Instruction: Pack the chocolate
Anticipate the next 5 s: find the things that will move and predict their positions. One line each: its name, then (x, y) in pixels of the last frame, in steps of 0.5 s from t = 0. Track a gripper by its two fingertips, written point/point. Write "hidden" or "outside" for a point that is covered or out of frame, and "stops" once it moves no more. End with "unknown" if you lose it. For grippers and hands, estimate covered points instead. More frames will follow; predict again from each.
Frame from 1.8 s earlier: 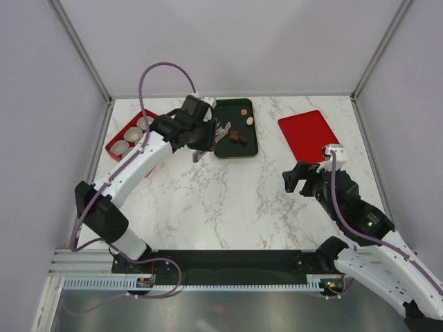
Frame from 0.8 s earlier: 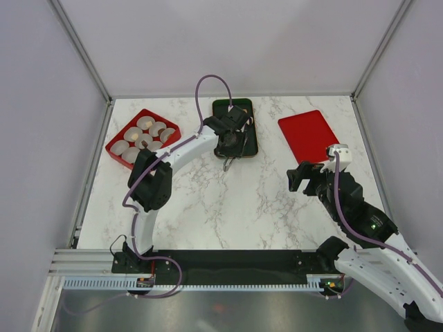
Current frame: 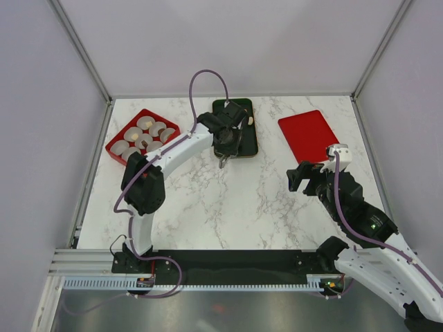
metal tongs: (231, 148) (186, 125) (157, 140) (148, 149) (149, 157) (151, 160) (151, 160) (152, 156) (153, 154) stops
robot's left gripper: (227, 153)/(233, 155) (183, 130)/(189, 130) (151, 149)/(157, 148) (144, 160)/(151, 158) (145, 165)/(151, 164) (147, 167)/(153, 166) (147, 167)/(153, 165) (152, 156)/(158, 155) (152, 156)/(158, 155) (148, 159)/(154, 158) (147, 160)/(155, 158)

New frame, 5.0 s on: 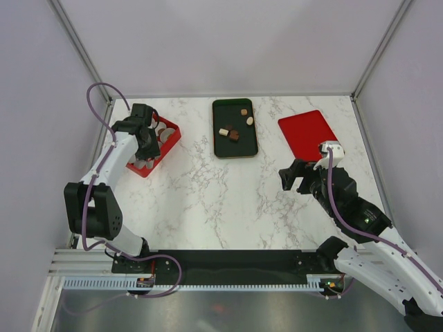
metal tongs: (151, 153) (148, 145) (198, 139) (223, 141) (227, 146) (227, 149) (223, 144) (172, 142) (138, 148) (125, 152) (124, 151)
robot's left gripper: (147, 160)/(155, 158) (145, 154)/(154, 152) (186, 135)/(196, 135) (217, 150)/(227, 152) (220, 153)/(230, 156) (221, 153)/(230, 155) (217, 152)/(224, 154) (170, 147)/(177, 146) (129, 159)/(137, 156) (123, 156)/(130, 153) (121, 153)/(128, 150)

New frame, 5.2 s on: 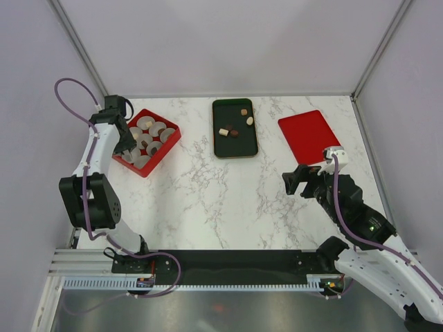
metal tongs: (124, 150) (124, 150) (124, 143) (176, 139) (211, 140) (214, 144) (215, 143) (215, 144) (212, 138) (186, 130) (140, 141)
white rectangular chocolate: (223, 131) (223, 131) (223, 131) (223, 131) (223, 131) (223, 131) (223, 131) hidden hidden (204, 114) hidden
robot's left gripper: (121, 154)/(129, 150) (119, 155)/(128, 151) (121, 150)/(131, 146) (177, 135)/(187, 134) (205, 144)/(215, 145) (208, 148)/(217, 150) (210, 145)/(219, 147) (209, 148)/(218, 150) (210, 145)/(217, 146) (179, 133)/(187, 133) (137, 158)/(145, 156)
robot's right gripper: (283, 174)/(307, 173) (284, 173)/(308, 172) (286, 171)/(310, 171) (289, 170)/(313, 169) (288, 170)/(312, 170) (289, 169)/(314, 169) (290, 168)/(315, 168) (288, 169)/(313, 168) (286, 168)/(311, 167) (284, 168)/(308, 168) (278, 169)/(302, 167)

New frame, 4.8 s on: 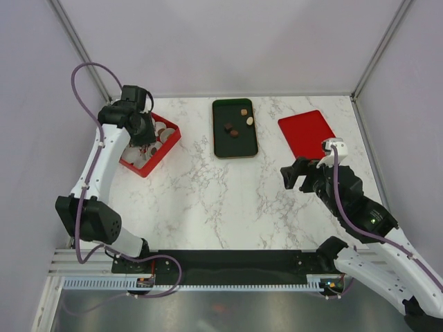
metal tongs: (144, 132) (135, 155) (134, 156) (133, 156) (131, 147) (165, 138) (211, 138) (219, 137) (219, 136) (219, 136) (215, 134)
robot's left gripper: (145, 145)/(153, 143) (132, 168)/(140, 165) (129, 166)/(137, 163) (128, 166)/(138, 163) (127, 162)/(137, 159) (164, 137)/(175, 136) (210, 142)/(219, 144) (213, 144)/(221, 146) (213, 141)/(222, 143) (214, 138)/(222, 140) (210, 139)/(216, 141)

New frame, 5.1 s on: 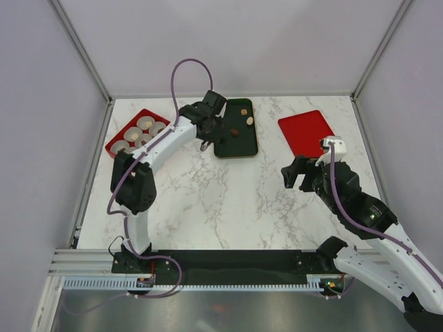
metal tongs: (213, 133) (181, 142) (148, 152) (140, 160) (140, 162) (140, 163) (142, 162) (161, 161) (178, 166) (184, 176) (191, 181)
robot's left gripper: (209, 139)/(215, 140) (164, 145)/(171, 145) (139, 161)/(146, 159) (137, 170)/(144, 169) (135, 171)/(143, 169) (136, 171)/(145, 169) (134, 170)/(144, 168) (148, 155)/(158, 153) (173, 171)/(182, 170) (181, 180)/(190, 179) (184, 192)/(195, 191)
robot's right gripper: (283, 169)/(307, 169) (282, 176)/(306, 175) (279, 180)/(302, 179) (274, 175)/(298, 173) (274, 174)/(298, 172) (273, 173)/(296, 171) (273, 173)/(296, 171) (276, 170)/(300, 169) (282, 172)/(306, 173) (282, 173)/(306, 174) (283, 177)/(307, 178)

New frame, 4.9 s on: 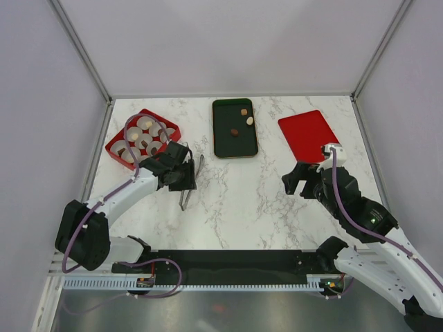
metal tongs: (190, 180) (193, 185) (197, 190) stops
red box lid: (311, 138) (311, 138) (311, 138) (311, 138) (311, 138) (311, 138) (311, 138) (311, 140) (308, 138) (289, 120) (257, 101)
robot's left gripper: (184, 188)/(195, 187) (187, 199)/(199, 197) (188, 202)/(204, 200) (187, 198)/(209, 195) (190, 177)/(210, 179) (186, 184)/(204, 191) (185, 185)/(203, 192) (183, 184)/(202, 191) (185, 185)/(203, 191) (204, 162)/(220, 166) (210, 125)/(214, 127)
robot's right gripper: (283, 177)/(307, 178) (282, 178)/(306, 179) (282, 179)/(306, 181) (283, 176)/(308, 179) (281, 138)/(307, 140) (287, 141)/(295, 141) (290, 142)/(298, 141) (288, 145)/(292, 145) (289, 144)/(289, 144) (274, 120)/(274, 120) (248, 101)/(248, 101)

